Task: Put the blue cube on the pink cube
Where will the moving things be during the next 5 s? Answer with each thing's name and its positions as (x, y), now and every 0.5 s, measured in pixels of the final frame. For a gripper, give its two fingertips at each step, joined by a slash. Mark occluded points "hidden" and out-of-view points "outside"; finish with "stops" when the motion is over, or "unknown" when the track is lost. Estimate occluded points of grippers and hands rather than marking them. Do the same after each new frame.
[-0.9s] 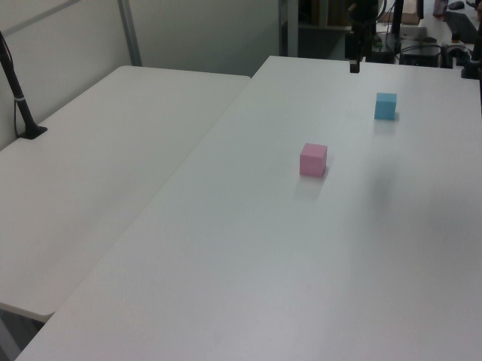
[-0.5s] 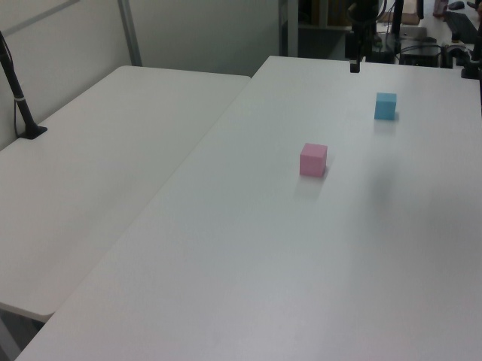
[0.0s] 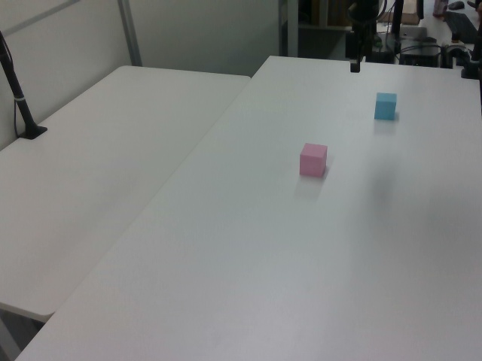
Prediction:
blue cube: (386, 106) (386, 106) (386, 106) (386, 106) (386, 107) (378, 100) (345, 98) (325, 118) (320, 130) (318, 136) (316, 141)
robot gripper: (355, 71)/(359, 60) (372, 69)/(375, 59) (379, 80)/(380, 70) (384, 100)/(385, 88) (388, 111)/(388, 100) (381, 105)/(383, 95) (347, 103)/(350, 93) (327, 124)/(330, 112) (322, 136)/(325, 124) (320, 142)/(324, 129) (318, 144)/(322, 129)

